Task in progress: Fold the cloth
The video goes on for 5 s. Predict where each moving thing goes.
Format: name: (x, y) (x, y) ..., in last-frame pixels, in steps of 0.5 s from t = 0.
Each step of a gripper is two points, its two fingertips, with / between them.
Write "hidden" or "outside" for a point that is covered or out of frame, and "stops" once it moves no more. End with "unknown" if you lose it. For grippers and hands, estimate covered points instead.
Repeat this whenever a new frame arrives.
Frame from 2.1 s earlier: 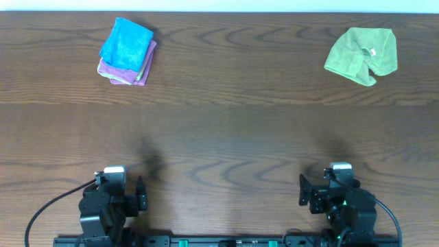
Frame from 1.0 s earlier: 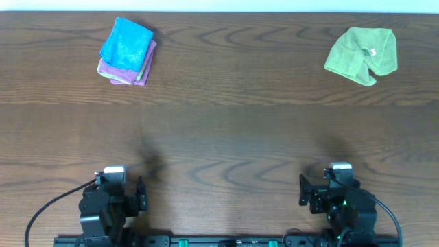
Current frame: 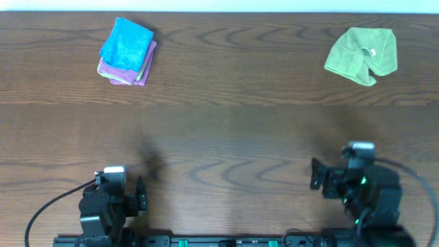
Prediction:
green cloth: (362, 54) (362, 54) (362, 54) (362, 54) (362, 54) (362, 54) (361, 53) (360, 60) (331, 81) (289, 102) (260, 114)
robot's right gripper: (315, 158)/(353, 160) (331, 102)/(371, 113) (321, 80)/(357, 89) (332, 72)/(365, 83) (359, 54)/(386, 69) (344, 59)/(363, 73) (346, 63)/(354, 71) (346, 63)/(347, 64) (305, 65)/(305, 65) (222, 109)/(222, 109) (176, 151)/(201, 135)

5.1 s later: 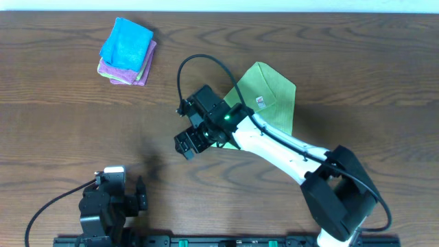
green cloth: (254, 117) (252, 117) (252, 117) (252, 117) (252, 117) (252, 117) (252, 116) (250, 114) (245, 110) (241, 106) (241, 106)
robot's right gripper: (177, 148)/(203, 133) (233, 100)/(262, 100) (257, 88)/(283, 93) (259, 92)/(278, 97) (261, 93)/(274, 97) (264, 96)/(273, 99) (264, 94)/(264, 94) (225, 78)/(225, 78) (210, 64)/(210, 64) (193, 65)/(214, 70) (232, 76)/(260, 81)

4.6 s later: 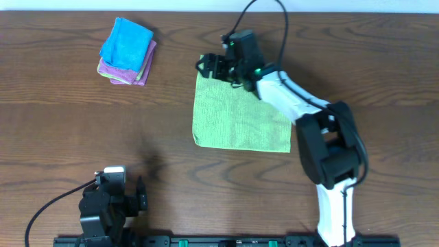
robot's left gripper: (111, 173)/(145, 174) (111, 173)/(145, 174) (133, 163)/(164, 171) (143, 144)/(171, 149) (170, 129)/(190, 122) (182, 137)/(197, 123) (199, 143)/(214, 129) (207, 137)/(207, 137) (206, 139)/(206, 138) stops
robot's right gripper: (200, 64)/(222, 70) (236, 82)/(265, 84) (254, 111)/(284, 107) (269, 127)/(300, 126) (266, 127)/(295, 127) (265, 126)/(293, 128) (264, 127)/(292, 129) (265, 131)/(293, 134) (266, 147)/(294, 151) (266, 151)/(290, 159) (266, 145)/(281, 152)

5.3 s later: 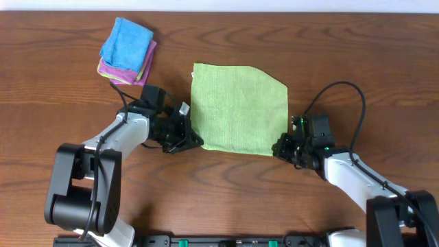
green cloth: (238, 111) (240, 87) (242, 67) (245, 48) (245, 64) (242, 87) (244, 134) (245, 123) (242, 113) (239, 102) (238, 93)
robot's left gripper: (204, 141)/(205, 141) (208, 88)/(208, 88) (206, 47)/(207, 47) (206, 27)/(206, 27) (203, 56)/(204, 55) (197, 81)/(197, 81) (200, 106)/(201, 106) (197, 103)/(198, 102) (200, 88)/(200, 88) (202, 66)/(202, 66) (200, 52)/(201, 52)
robot's right gripper: (273, 148)/(273, 148) (279, 81)/(279, 81) (284, 41)/(284, 41) (288, 17)/(288, 17) (287, 56)/(287, 56) (288, 96)/(288, 96) (300, 129)/(300, 129) (299, 119)/(299, 119) (298, 101)/(298, 101) (287, 73)/(287, 73) (275, 50)/(275, 50)

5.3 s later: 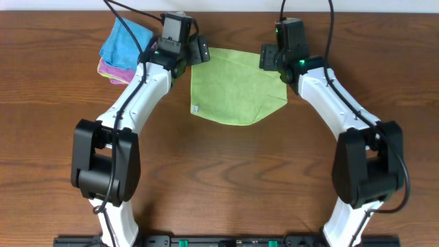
robot's left gripper: (177, 51)/(205, 46) (193, 70)/(218, 66) (212, 79)/(213, 79) (211, 89)/(212, 89) (211, 90)/(212, 90) (210, 89)/(211, 89) (209, 88)/(210, 88) (201, 95)/(211, 93) (162, 92)/(185, 81) (179, 100)/(198, 88) (186, 96)/(204, 85)
robot's right gripper: (266, 53)/(289, 55) (267, 82)/(291, 80) (274, 92)/(294, 89) (268, 97)/(286, 94) (267, 98)/(283, 95) (267, 109)/(278, 108) (268, 122)/(276, 122) (271, 124)/(282, 123) (281, 111)/(296, 109) (281, 114)/(295, 113) (282, 115)/(296, 114)

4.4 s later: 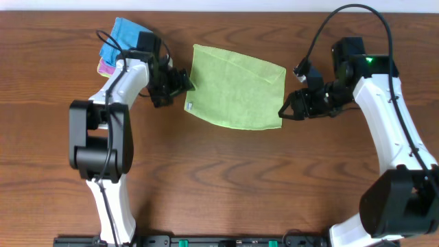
robot's left gripper: (177, 99)/(196, 88) (183, 95)/(202, 84) (199, 102)/(213, 90) (202, 118)/(214, 105) (197, 118)/(210, 105) (200, 114)/(205, 110) (203, 122)/(203, 121) (196, 122)/(196, 122) (196, 122)/(196, 122) (196, 122)/(196, 122) (199, 107)/(200, 107)
robot's right gripper: (280, 114)/(294, 113) (282, 114)/(296, 114) (282, 116)/(296, 115) (284, 118)/(298, 118) (283, 118)/(297, 118) (278, 131)/(293, 135) (280, 127)/(296, 132) (279, 129)/(293, 136) (278, 121)/(291, 129) (275, 121)/(281, 125) (277, 104)/(277, 104)

